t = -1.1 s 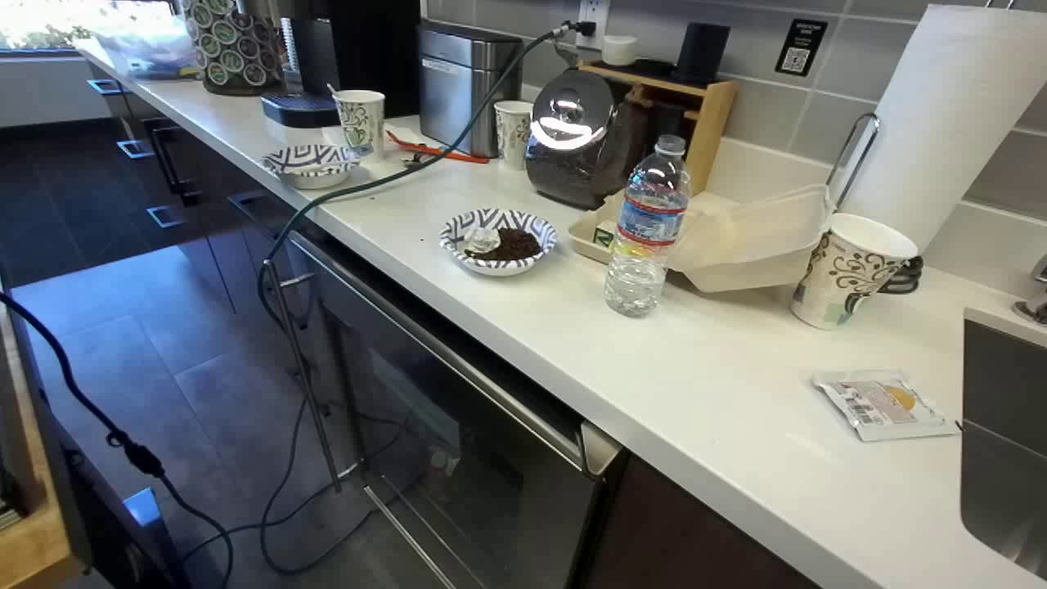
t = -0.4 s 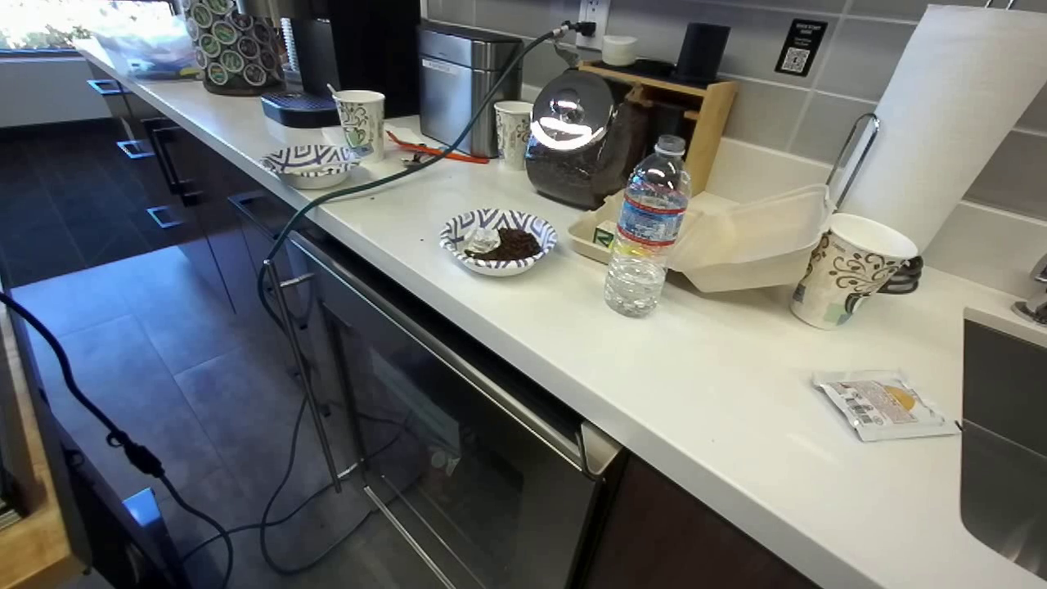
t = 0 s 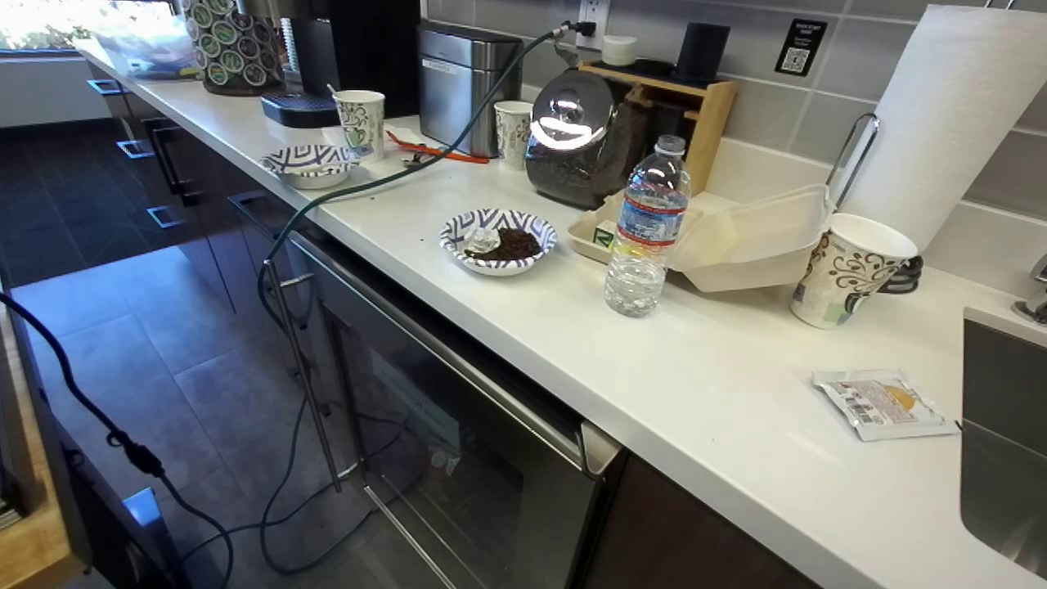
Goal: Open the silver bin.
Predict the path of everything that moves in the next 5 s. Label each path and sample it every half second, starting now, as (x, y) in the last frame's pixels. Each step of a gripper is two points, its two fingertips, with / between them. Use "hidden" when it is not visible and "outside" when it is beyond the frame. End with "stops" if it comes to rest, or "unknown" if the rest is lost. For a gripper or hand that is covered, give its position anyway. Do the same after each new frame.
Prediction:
black robot gripper: outside outside outside outside outside outside outside (373, 31)/(364, 27) (390, 25)/(382, 21) (407, 24)/(399, 21) (430, 36)/(422, 31)

